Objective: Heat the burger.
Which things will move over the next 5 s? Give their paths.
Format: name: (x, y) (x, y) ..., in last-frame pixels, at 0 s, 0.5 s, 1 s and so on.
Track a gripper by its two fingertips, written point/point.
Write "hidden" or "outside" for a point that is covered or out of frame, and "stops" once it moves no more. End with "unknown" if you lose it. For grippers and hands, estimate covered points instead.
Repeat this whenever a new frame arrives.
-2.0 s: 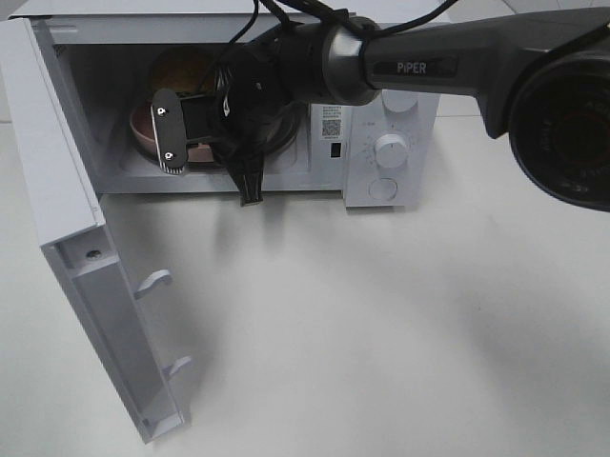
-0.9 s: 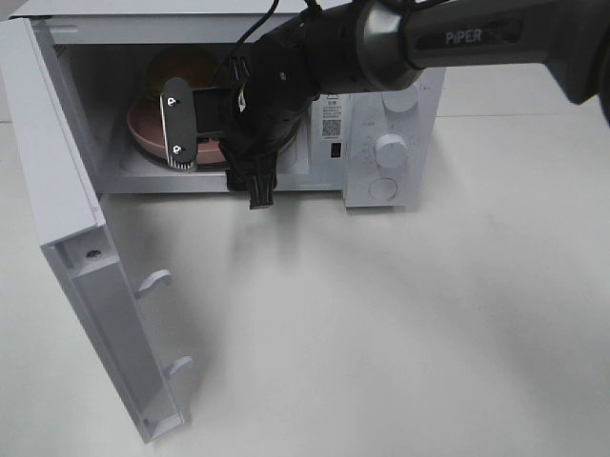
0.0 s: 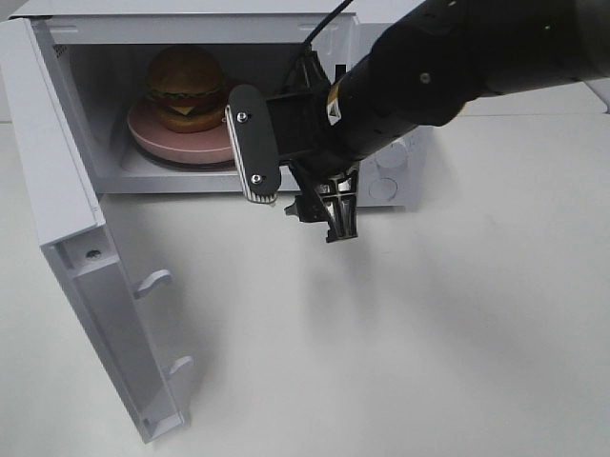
right gripper: (284, 124)/(290, 209) (334, 133)/(332, 228) (402, 167)/(389, 264) (492, 195)/(461, 281) (554, 249)/(530, 318) (568, 280)/(555, 344) outside outside outside outside outside

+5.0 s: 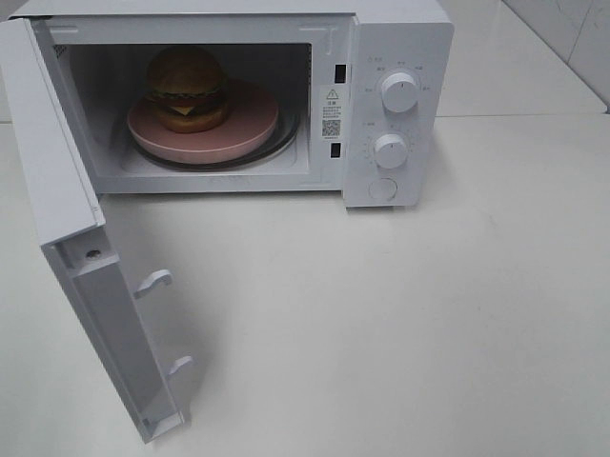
white microwave door: (84, 225) (84, 225) (84, 225) (84, 225) (84, 225) (84, 225) (87, 224) (99, 221) (141, 196) (181, 159) (196, 132)
left gripper: outside outside outside outside outside outside outside outside (71, 149)/(77, 158) (131, 115)/(137, 124) (196, 87)/(202, 95)

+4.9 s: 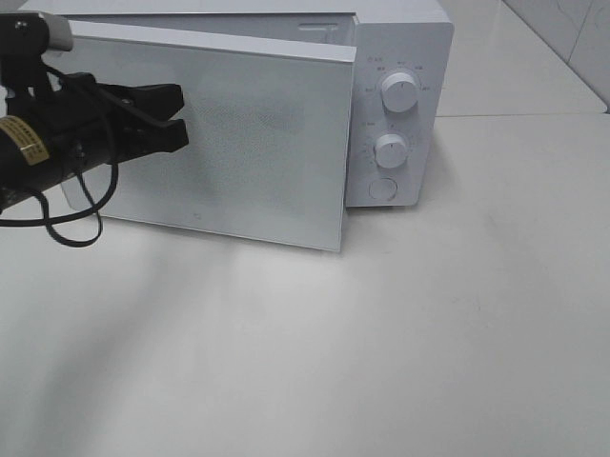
white microwave door: (197, 136) (193, 120) stops
left gripper: (176, 90)/(182, 99) (251, 76)/(255, 84) (303, 61)/(309, 68) (311, 60)/(317, 66) (291, 88)/(348, 105) (238, 150)/(309, 165) (202, 190)/(274, 203) outside outside outside outside

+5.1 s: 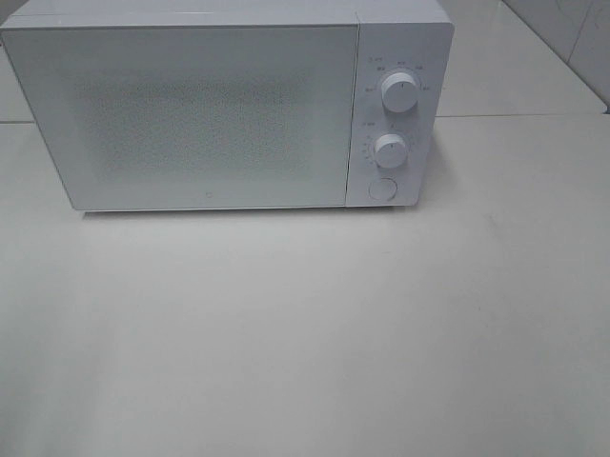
right gripper: outside outside outside outside outside outside (606, 114)/(608, 112) (575, 118)/(608, 117) (521, 135)/(597, 136) (452, 156)/(532, 160) (388, 148)/(466, 149)

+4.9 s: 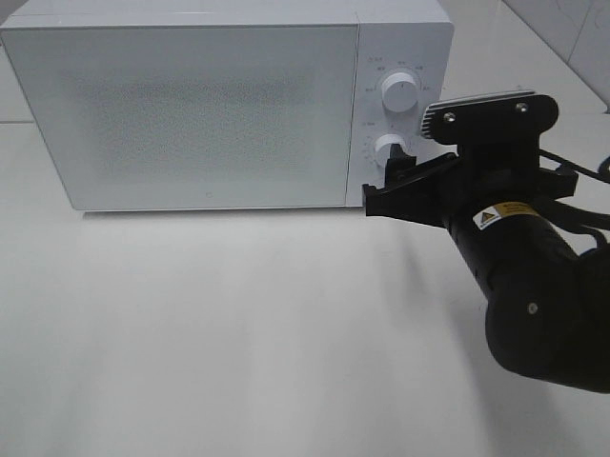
right gripper: (396, 149)/(473, 150) (360, 144)/(437, 144) (354, 138)/(426, 139) (354, 144)/(424, 145) (355, 146)/(423, 146) (369, 146)/(410, 146) (373, 146)/(407, 146) (375, 142)/(406, 151) (382, 136)/(401, 159) (389, 133)/(391, 164) (396, 134)/(382, 164)

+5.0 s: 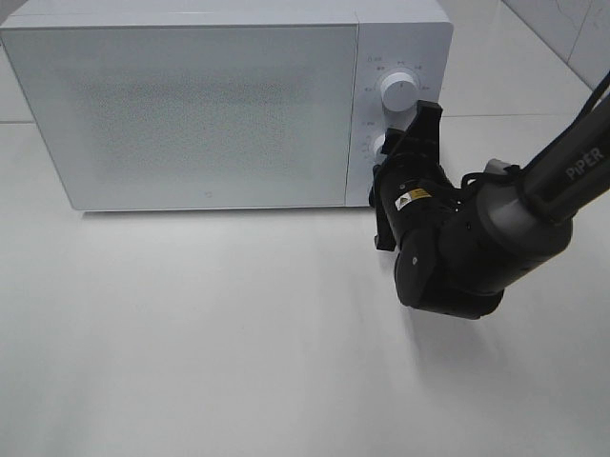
right gripper: (396, 134)/(382, 164) (396, 134)/(381, 164) (396, 134)/(381, 164) (396, 134)/(381, 168) (395, 128)/(383, 176) (392, 121)/(396, 188) (393, 123)/(398, 179) (417, 132)/(409, 173) (471, 157)/(480, 205) (518, 174)/(523, 192) outside

